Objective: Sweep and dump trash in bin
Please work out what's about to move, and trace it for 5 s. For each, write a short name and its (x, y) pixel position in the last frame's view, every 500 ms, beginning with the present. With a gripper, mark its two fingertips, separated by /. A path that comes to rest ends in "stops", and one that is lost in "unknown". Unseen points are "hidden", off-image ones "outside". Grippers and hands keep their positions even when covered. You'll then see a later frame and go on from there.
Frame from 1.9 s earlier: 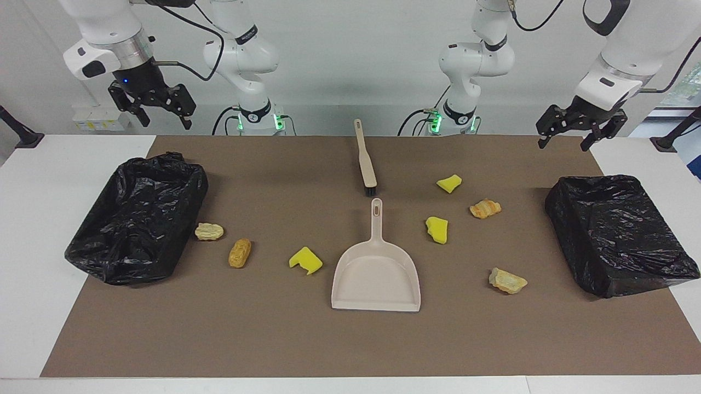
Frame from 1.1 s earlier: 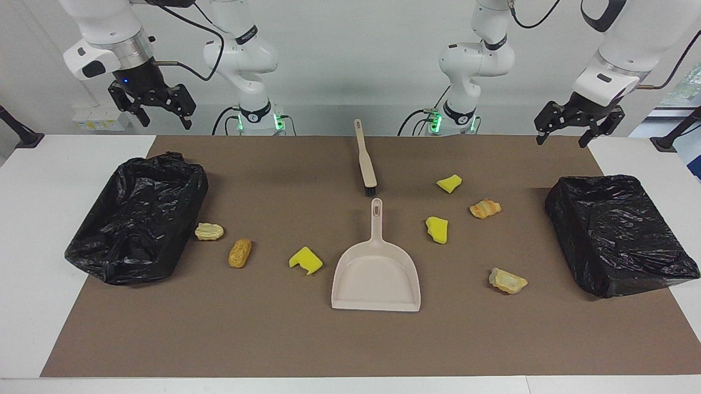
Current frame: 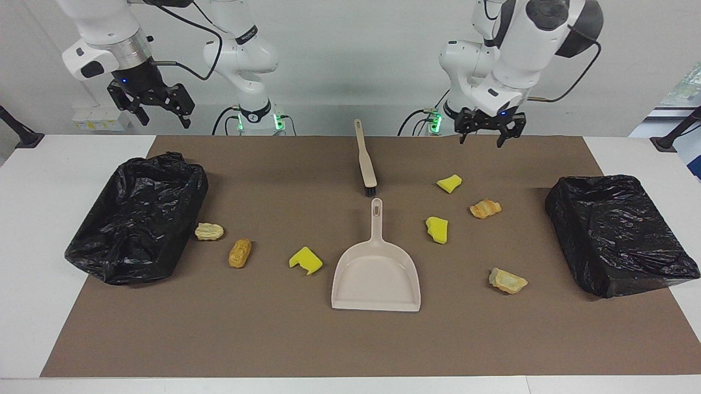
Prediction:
beige hand brush with black bristles: (366, 161) (366, 161) (366, 161) (366, 161) (370, 164) (399, 185) (427, 205) (441, 199) (456, 188) (468, 185) (468, 185)
yellow sponge chunk: (437, 229) (437, 229) (437, 229) (437, 229) (437, 229) (437, 229) (438, 228) (444, 218) (456, 207) (467, 203) (463, 202)
robot's left gripper: (462, 142)/(497, 145) (397, 140)/(427, 141) (357, 137)/(383, 137) (349, 140)/(374, 139) (360, 145)/(367, 145) (388, 162)/(396, 162) (424, 182)/(431, 182) (428, 173)/(436, 172) (447, 156)/(454, 155) (462, 157)/(470, 158) (465, 157)/(473, 158)
robot's right gripper: (148, 123)/(186, 126) (169, 135)/(206, 137) (207, 169)/(243, 172) (256, 193)/(290, 198) (294, 205)/(326, 211) (317, 209)/(348, 217) (332, 213)/(363, 219) (352, 207)/(382, 214) (356, 213)/(387, 217) (357, 214)/(384, 217) (366, 212)/(385, 213)

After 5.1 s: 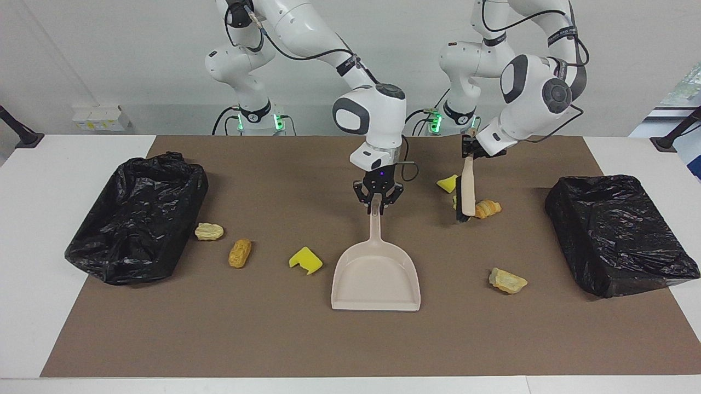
beige dustpan: (376, 268) (373, 268) (359, 268) (345, 258) (355, 240) (349, 219) (347, 212) (349, 210) stops
beige hand brush with black bristles: (467, 184) (463, 189) (472, 197) (484, 211) (502, 227) (536, 277) (523, 275) (485, 220) (469, 196) (484, 185) (509, 197)
yellow sponge chunk: (461, 201) (453, 208) (461, 218) (476, 233) (495, 252) (535, 309) (526, 306) (489, 245) (474, 226) stops
pale bread chunk: (507, 281) (507, 281) (507, 281) (507, 281) (507, 281) (507, 281) (498, 270) (462, 220) (449, 209) stops
robot's left gripper: (464, 157)/(471, 158) (463, 165)/(469, 168) (471, 174)/(477, 176) (480, 186)/(486, 189) (494, 195)/(501, 198) (533, 252)/(543, 254) (521, 248)/(529, 251) (491, 187)/(499, 191) (473, 168)/(480, 171) (484, 153)/(491, 155) (501, 172)/(508, 172)
robot's right gripper: (369, 213)/(381, 214) (369, 214)/(379, 214) (344, 209)/(355, 209) (313, 200)/(323, 197) (311, 200)/(317, 193) (298, 200)/(300, 191) stops

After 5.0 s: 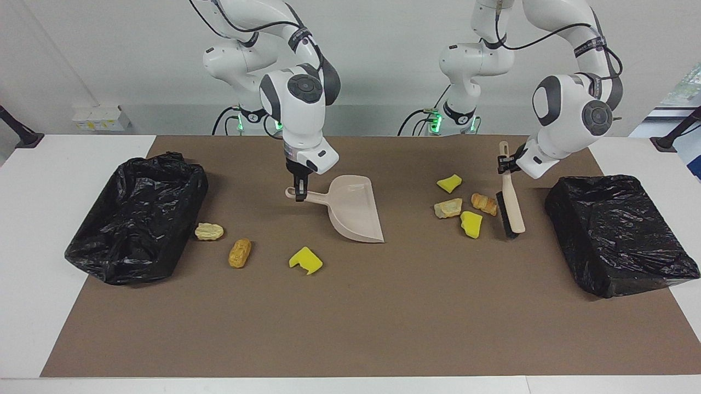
beige hand brush with black bristles: (509, 197) (501, 195) (463, 204) (419, 198) (379, 187) (380, 178) (413, 167) (455, 159) (460, 158) (438, 171) (396, 183)
yellow sponge chunk: (471, 223) (470, 223) (453, 228) (406, 225) (365, 222) (350, 221) stops
small yellow sponge wedge: (449, 183) (449, 183) (449, 183) (449, 183) (449, 183) (449, 183) (449, 183) (449, 183) (447, 184) (430, 190) (388, 204)
orange striped croissant piece: (483, 204) (482, 204) (448, 204) (404, 200) (366, 195) (365, 189) (386, 186) (386, 186) (386, 186) (386, 186) (374, 190)
pale bread chunk: (448, 208) (448, 208) (432, 209) (390, 204) (354, 200) (342, 200) stops
robot's left gripper: (500, 172)/(508, 172) (487, 173)/(494, 172) (451, 181)/(459, 181) (410, 176)/(417, 176) (368, 165)/(375, 166) (370, 153)/(378, 152) (395, 143)/(402, 141) (431, 139)/(437, 134) (438, 136)/(444, 131) (418, 154)/(424, 151) (376, 166)/(383, 164)

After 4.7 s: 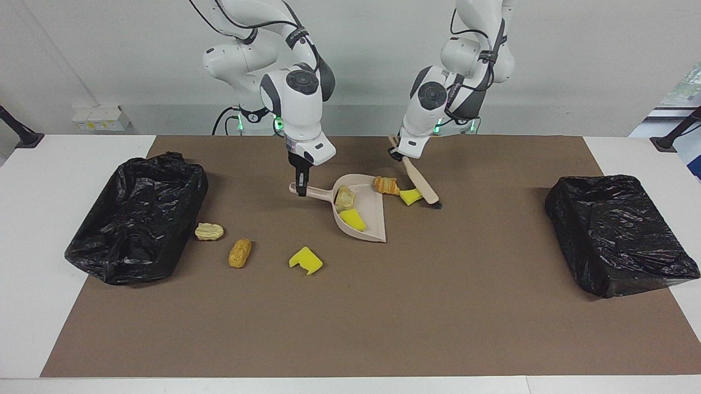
beige dustpan: (354, 206) (354, 206) (350, 209) (349, 210) (350, 210) (349, 206) (313, 195) (263, 190) (187, 191) (121, 187) (95, 182)
beige hand brush with black bristles: (417, 178) (377, 187) (359, 177) (371, 169) (380, 156) (390, 144) (377, 144) (367, 146) stops
yellow sponge chunk: (353, 220) (353, 220) (348, 221) (348, 224) (349, 225) (348, 221) (310, 212) (258, 209) (182, 208) (125, 206) (118, 215)
small yellow sponge wedge: (411, 196) (368, 210) (357, 205) (365, 209) (369, 209) (368, 203) (332, 193) (283, 190) (212, 192) (159, 198) (153, 204)
orange striped croissant piece: (387, 185) (362, 195) (347, 193) (351, 196) (354, 197) (352, 191) (317, 180) (271, 176) (204, 177) (153, 177) (152, 182)
pale bread chunk: (345, 198) (345, 198) (340, 201) (340, 202) (341, 204) (338, 199) (300, 189) (250, 184) (176, 182) (124, 180) (129, 189)
robot's left gripper: (396, 161)/(402, 158) (362, 166)/(369, 165) (348, 154)/(355, 154) (360, 147)/(367, 146) (368, 133)/(376, 132) (376, 123)/(384, 121) (366, 123)/(373, 122) (354, 127)/(361, 126) (355, 130)/(362, 130) (353, 135)/(372, 133) (397, 162)/(425, 162)
robot's right gripper: (302, 196)/(303, 188) (302, 196)/(303, 188) (298, 197)/(300, 189) (297, 195)/(299, 187) (298, 197)/(300, 189) (294, 195)/(295, 187) (259, 184)/(261, 175) (194, 179)/(199, 169) (117, 170)/(124, 161) (37, 151)/(46, 144) (14, 146)/(22, 137)

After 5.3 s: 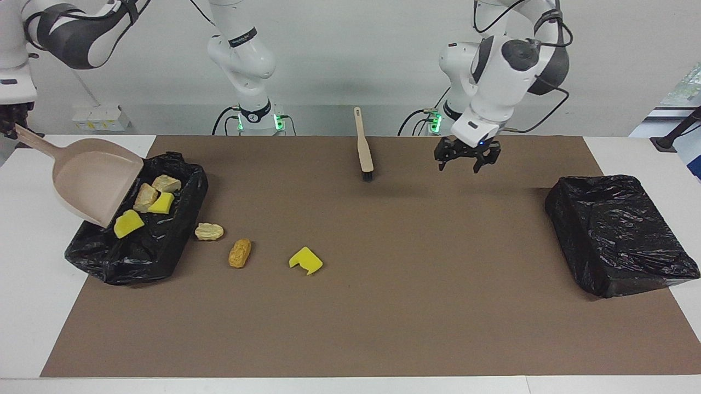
beige dustpan: (91, 177) (120, 182) (174, 206) (240, 222) (302, 234) (351, 253) (371, 257) stops
robot's left gripper: (441, 169)/(473, 171) (493, 155)/(529, 159) (503, 159)/(539, 162) (509, 155)/(547, 159) (522, 146)/(560, 151) (524, 145)/(562, 149) (529, 145)/(566, 149) (527, 144)/(564, 147) (526, 143)/(563, 147) (485, 160)/(522, 163) (407, 211)/(439, 212)
robot's right gripper: (12, 136)/(20, 128) (42, 134)/(53, 126) (111, 159)/(123, 151) (192, 161)/(204, 156) (271, 172)/(282, 169) (329, 196)/(340, 194) (359, 203)/(369, 203) (365, 203)/(375, 203) (356, 199)/(385, 198) (322, 192)/(354, 188) (279, 193)/(313, 187)

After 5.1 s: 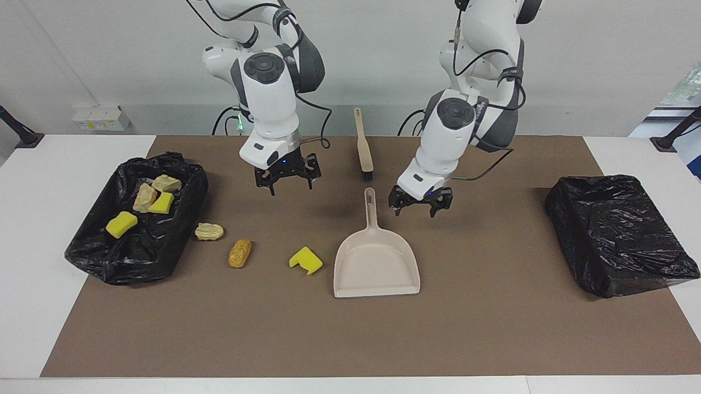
beige dustpan: (376, 256) (376, 256) (376, 256) (377, 255) (398, 267) (402, 257) (409, 246) (414, 243) (408, 243) (399, 243) (392, 247)
beige hand brush with black bristles: (364, 148) (364, 148) (364, 148) (364, 148) (364, 148) (364, 148) (364, 148) (364, 148) (362, 149) (360, 150) (337, 164)
robot's left gripper: (399, 214)/(431, 215) (365, 213)/(395, 215) (361, 218)/(385, 218) (368, 218)/(378, 218) (408, 224)/(418, 228) (435, 226)/(442, 234) (442, 223)/(446, 232) (452, 224)/(456, 233) (442, 221)/(447, 230) (434, 220)/(439, 229) (422, 224)/(427, 232)
robot's right gripper: (275, 193)/(309, 188) (258, 191)/(293, 185) (259, 190)/(293, 184) (265, 183)/(299, 176) (277, 173)/(308, 165) (316, 158)/(345, 153) (345, 142)/(372, 141) (349, 132)/(374, 134) (353, 134)/(368, 135) (359, 136)/(366, 137) (328, 151)/(336, 152)

